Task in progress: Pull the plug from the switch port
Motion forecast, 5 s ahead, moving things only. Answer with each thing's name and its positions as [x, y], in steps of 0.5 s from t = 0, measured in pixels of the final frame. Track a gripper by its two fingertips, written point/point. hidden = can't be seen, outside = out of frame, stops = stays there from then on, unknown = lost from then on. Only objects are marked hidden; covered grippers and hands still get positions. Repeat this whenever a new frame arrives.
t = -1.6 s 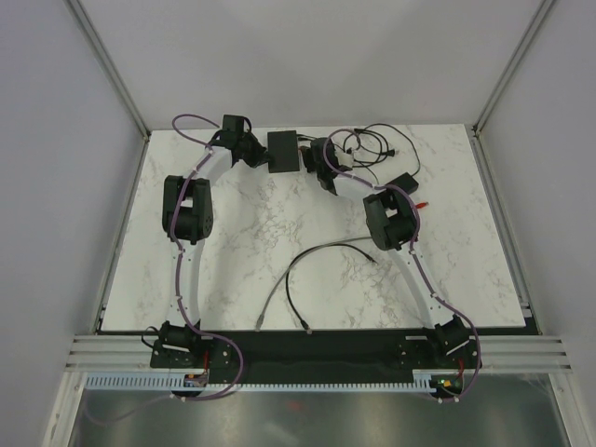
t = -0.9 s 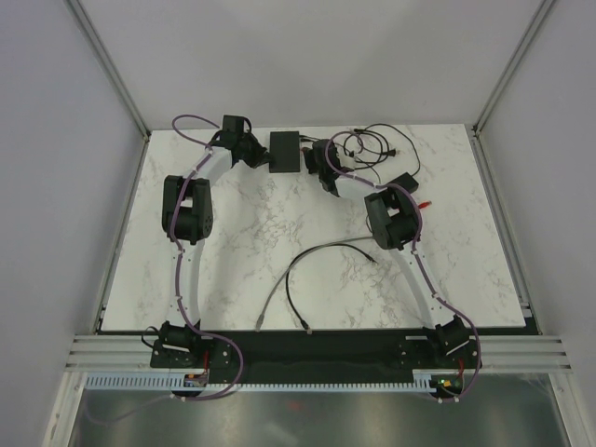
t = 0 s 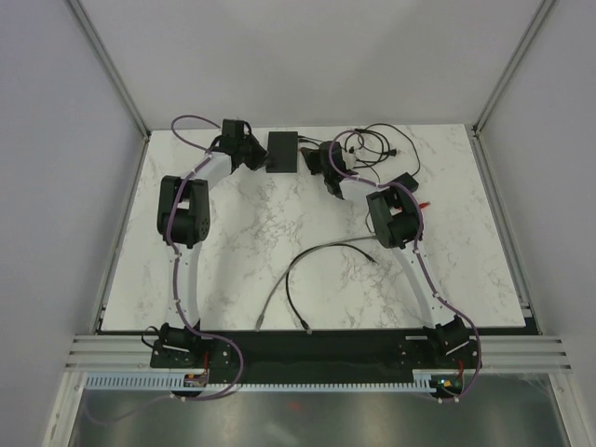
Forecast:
red ethernet cable: [363, 185] [365, 186] [368, 188] [369, 190] [354, 176] [338, 153] [341, 146] [333, 158] [328, 164] [334, 160] [339, 151]
robot's left gripper: [275, 159]/[275, 159] [282, 153]/[282, 153] [282, 155]/[282, 155] [280, 160]/[280, 160] [272, 167]/[272, 167] [268, 177]/[268, 177] [266, 180]/[266, 180] [267, 181]/[267, 181] [267, 189]/[267, 189] [265, 195]/[265, 195] [265, 197]/[265, 197]
robot's right gripper: [303, 152]/[303, 152] [302, 156]/[302, 156] [309, 152]/[309, 152] [303, 173]/[303, 173] [289, 146]/[289, 146] [292, 108]/[292, 108] [301, 108]/[301, 108] [300, 122]/[300, 122] [269, 134]/[269, 134] [280, 149]/[280, 149] [244, 153]/[244, 153]

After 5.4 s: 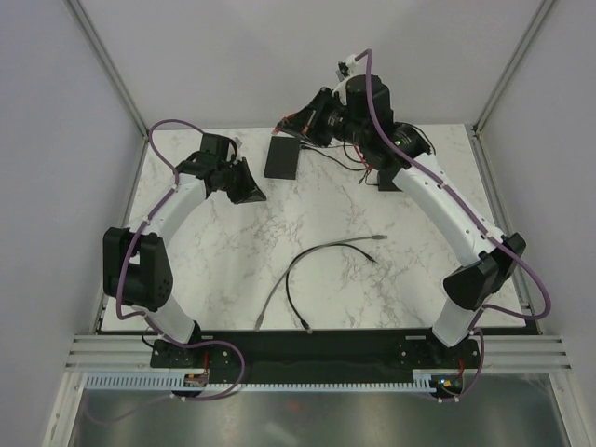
red ethernet cable: [343, 145] [346, 191] [343, 207] [342, 209] [341, 208] [341, 208] [339, 207] [335, 213] [359, 204] [386, 196] [410, 190]
robot's right gripper: [281, 127]/[281, 127] [308, 222]/[308, 222] [294, 240]/[307, 244] [346, 189]/[351, 191] [361, 176]/[368, 179] [362, 172]/[369, 174] [366, 178]/[366, 178] [359, 183]/[359, 183] [395, 162]/[395, 162] [425, 167]/[425, 167] [450, 155]/[450, 155]

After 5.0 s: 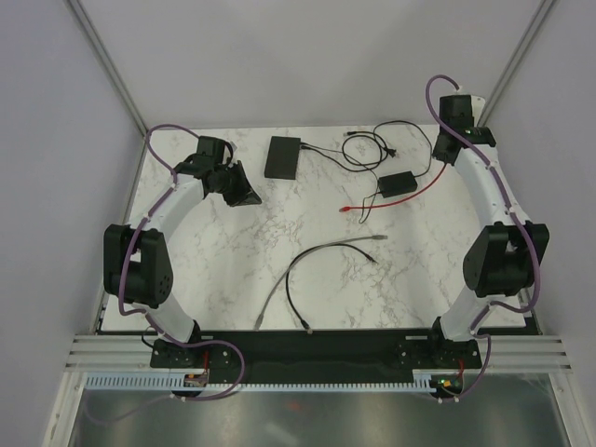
red ethernet cable: [412, 189] [447, 166] [402, 184] [323, 262] [296, 266] [301, 294] stops
robot's left gripper: [260, 200]/[260, 200] [260, 200]/[260, 200] [260, 199]/[260, 199] [257, 188]/[257, 188] [257, 190]/[257, 190] [259, 195]/[259, 195] [265, 182]/[265, 182] [282, 162]/[282, 162] [292, 158]/[292, 158] [287, 163]/[287, 163] [284, 163]/[284, 163]
robot's right gripper: [449, 157]/[449, 157] [479, 132]/[479, 132] [428, 138]/[428, 138] [341, 222]/[341, 222] [325, 244]/[325, 244] [329, 259]/[336, 264] [300, 181]/[314, 188] [303, 153]/[308, 161] [302, 149]/[305, 156] [304, 146]/[306, 152] [301, 145]/[303, 151]

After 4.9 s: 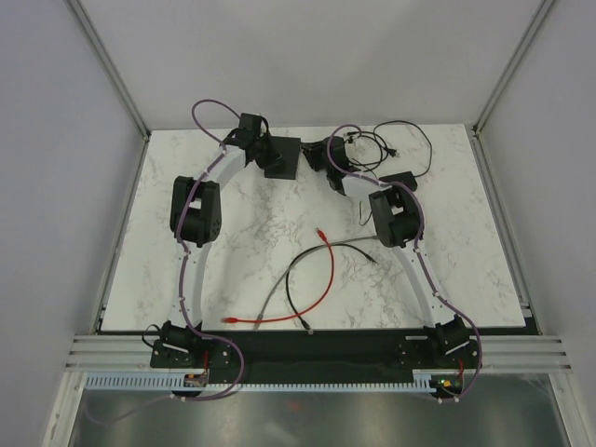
robot's right gripper: [302, 146]/[304, 152] [301, 145]/[302, 151] [304, 146]/[304, 151] [304, 148]/[304, 151] [304, 149]/[304, 150] [306, 149]/[306, 151] [304, 145]/[304, 146] [295, 146]/[295, 147] [290, 148]/[291, 149] [296, 152]/[296, 154] [308, 157]/[308, 158]

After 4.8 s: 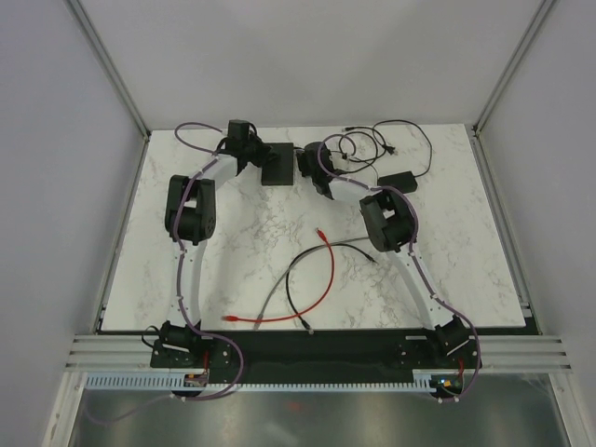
coiled black ethernet cable: [356, 149] [362, 154] [354, 152] [344, 141] [344, 145] [347, 162] [347, 172] [305, 200] [287, 243] [295, 269] [296, 269]
robot's left gripper: [279, 155]/[279, 155] [280, 155]/[280, 155] [276, 162]/[276, 162] [264, 176]/[264, 176] [254, 183]/[254, 183] [253, 189]/[253, 189] [251, 191]/[251, 191] [249, 192]/[249, 192] [246, 192]/[246, 192] stops
robot's right gripper: [299, 154]/[299, 155] [308, 157]/[308, 158] [288, 150]/[288, 151] [295, 117]/[295, 118] [307, 108]/[306, 109] [318, 134]/[318, 135] [311, 152]/[311, 153] [289, 167]/[289, 167] [286, 221]/[286, 222] [272, 246]/[272, 246] [269, 262]/[277, 270]

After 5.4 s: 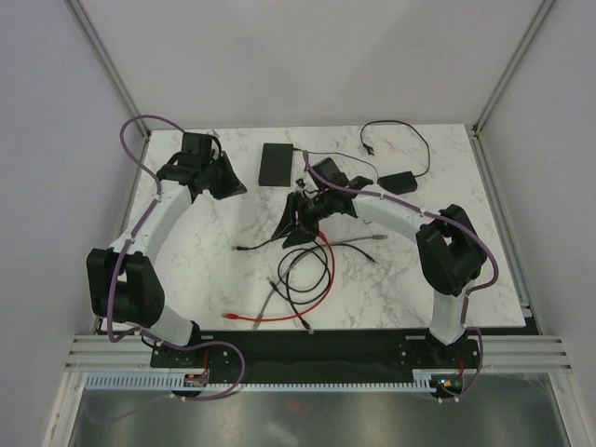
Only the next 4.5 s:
robot's left gripper: [245, 189]/[245, 189] [255, 191]/[255, 191] [280, 161]/[280, 161] [285, 162]/[285, 162] [282, 163]/[282, 163] [283, 163]/[283, 163] [282, 156]/[282, 156] [278, 158]/[278, 158] stops
robot's right gripper: [274, 239]/[283, 246] [298, 164]/[306, 172] [296, 156]/[300, 163] [299, 146]/[301, 153] [294, 148]/[294, 153] [294, 148]/[294, 149] [294, 149]/[294, 149] [296, 151]/[296, 151] [299, 152]/[299, 152] [304, 147]/[304, 147]

